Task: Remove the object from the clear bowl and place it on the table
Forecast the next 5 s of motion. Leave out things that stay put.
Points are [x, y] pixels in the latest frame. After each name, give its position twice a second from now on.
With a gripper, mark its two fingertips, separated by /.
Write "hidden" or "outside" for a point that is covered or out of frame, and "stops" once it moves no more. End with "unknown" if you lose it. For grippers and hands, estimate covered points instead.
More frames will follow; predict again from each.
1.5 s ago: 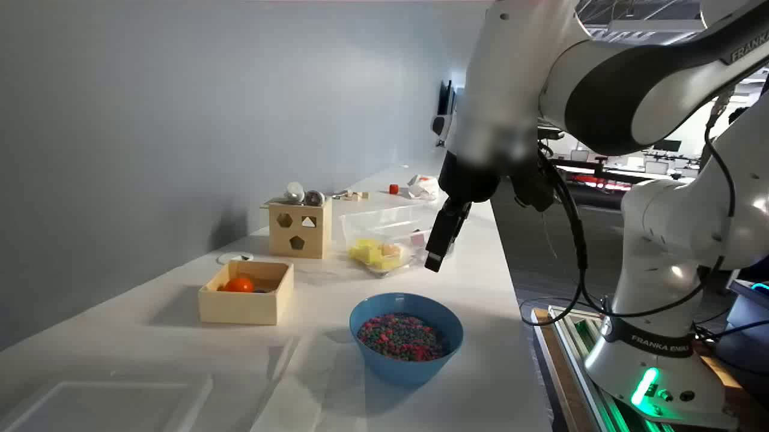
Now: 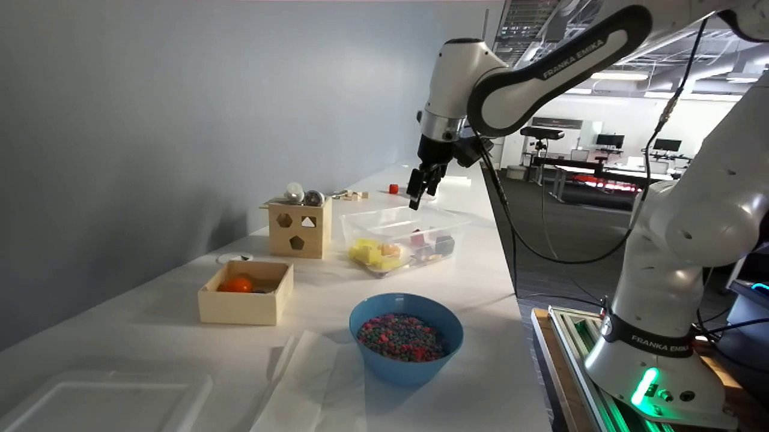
gripper: [430, 194]/[413, 207] [414, 207]/[395, 219] [410, 210]/[390, 222] [413, 227]/[397, 242] [405, 230]/[392, 247] [393, 236]/[382, 254] [395, 242]/[390, 252] [412, 251]/[412, 251] [418, 246]/[418, 246] [424, 237]/[420, 240] [420, 245]/[403, 256]

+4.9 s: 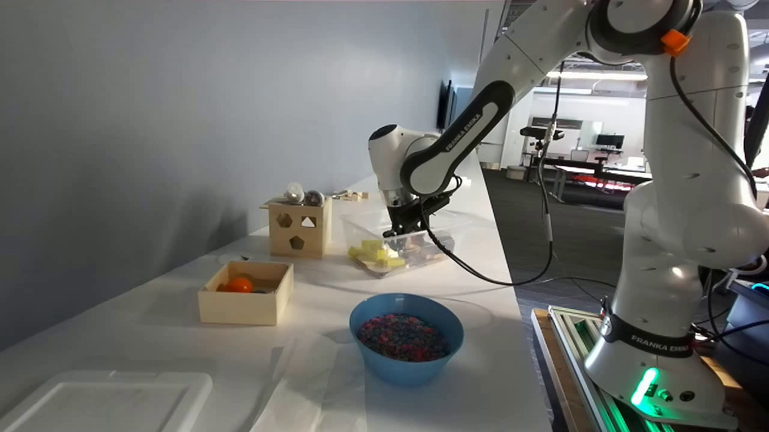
dark round object: [445, 245] [444, 242] [441, 239] [440, 238] [440, 237] [442, 236] [435, 229] [417, 203] [377, 193] [319, 242] [262, 292]
gripper: [420, 245]/[405, 255] [431, 241]/[409, 259] [431, 224]/[415, 246] [439, 213]/[427, 237] [452, 222]/[439, 244] [456, 235]/[448, 245] [441, 228]/[435, 233] [423, 196]/[416, 200] [379, 180]/[372, 184] [302, 200]/[296, 204] [247, 249]/[241, 254]

